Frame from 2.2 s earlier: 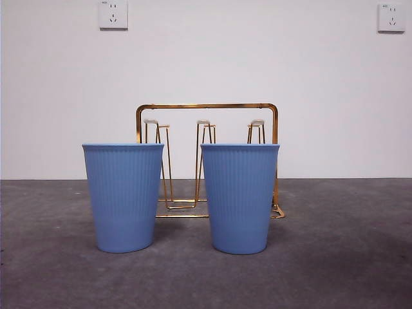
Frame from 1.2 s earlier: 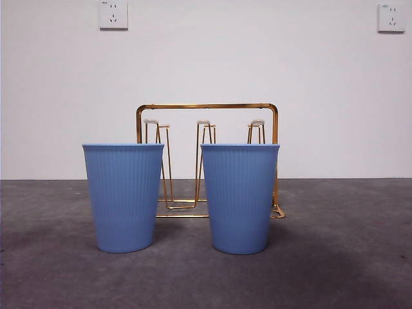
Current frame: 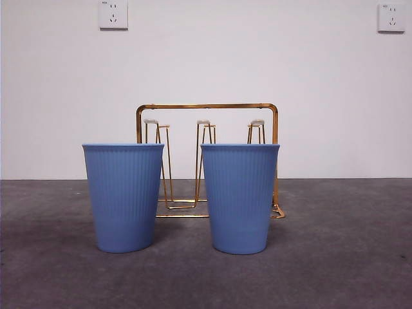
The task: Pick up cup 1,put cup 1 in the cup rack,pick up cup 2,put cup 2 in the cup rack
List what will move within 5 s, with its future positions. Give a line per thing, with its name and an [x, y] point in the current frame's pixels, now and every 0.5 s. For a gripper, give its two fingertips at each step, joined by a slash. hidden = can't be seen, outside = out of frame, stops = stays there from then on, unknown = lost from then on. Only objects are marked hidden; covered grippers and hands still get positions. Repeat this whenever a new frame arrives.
blue ribbed plastic cup: [240, 196] [240, 196] [240, 196] [240, 196] [240, 196] [242, 195] [248, 191] [249, 59] hidden hidden hidden
right gripper: outside outside outside [335, 46]/[387, 63] [246, 118]/[300, 135] [260, 159]/[291, 166] [280, 160]/[285, 160] outside outside outside outside

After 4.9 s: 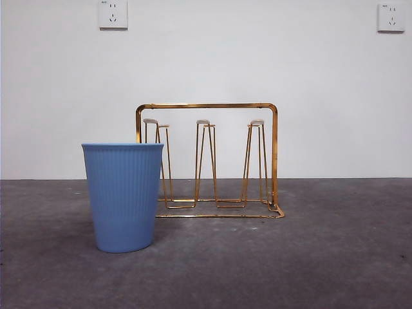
blue ribbed plastic cup: hidden hidden hidden hidden hidden hidden hidden [256, 14] [258, 39] [258, 69] [257, 92]
left gripper: outside outside outside outside outside outside outside outside [241, 44]/[283, 36] [241, 57]/[282, 51] [240, 79]/[280, 77]

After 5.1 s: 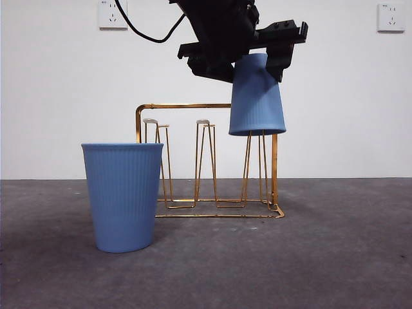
blue ribbed plastic cup: [256, 97] [259, 114] [260, 140] [258, 155] stops
left gripper: [240, 84]/[280, 82] [242, 99]/[282, 99] [243, 124]/[283, 126] [240, 139]/[280, 141] [240, 144]/[281, 145] [236, 156]/[285, 155] [229, 161]/[290, 161] [219, 145]/[284, 141] outside outside outside
right gripper: outside outside outside outside outside outside outside outside outside [182, 21]/[205, 40] [161, 70]/[190, 85]

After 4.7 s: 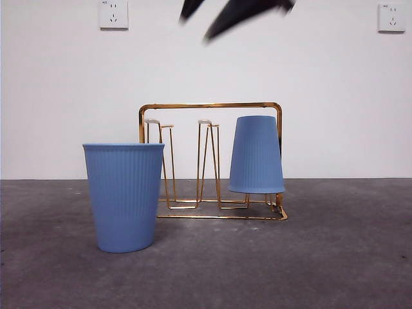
blue ribbed plastic cup: [124, 195] [124, 195] [124, 195] [119, 183] [145, 74] hidden hidden hidden hidden hidden hidden
right gripper: [182, 21]/[205, 40] [148, 100]/[181, 113] [131, 159]/[164, 168] [145, 152]/[160, 157] outside outside outside outside outside outside outside

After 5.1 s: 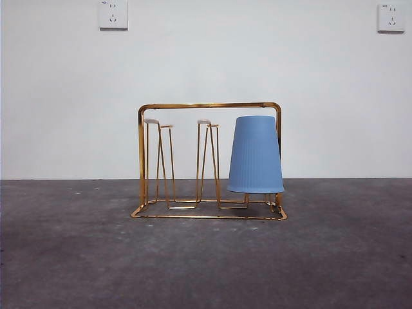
blue ribbed plastic cup: hidden hidden hidden hidden [123, 17] [135, 47] [142, 77] [146, 111] [149, 132] [149, 144] [145, 151]
left gripper: outside outside outside outside outside [123, 55]/[169, 55] [126, 71]/[171, 73] [132, 104]/[175, 107] [135, 124]/[178, 128] [135, 136]/[177, 141] [131, 142]/[174, 147]

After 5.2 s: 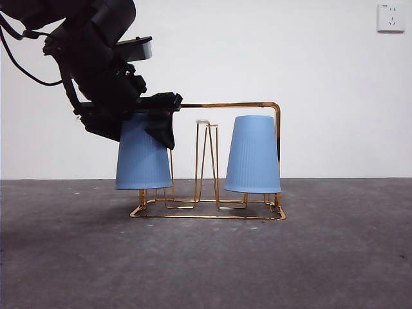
left gripper: [129, 144]/[173, 149] [128, 147]/[174, 151] [123, 161]/[172, 164] [106, 150]/[157, 145] [84, 122]/[136, 106] [0, 42]/[27, 30] outside outside outside outside outside

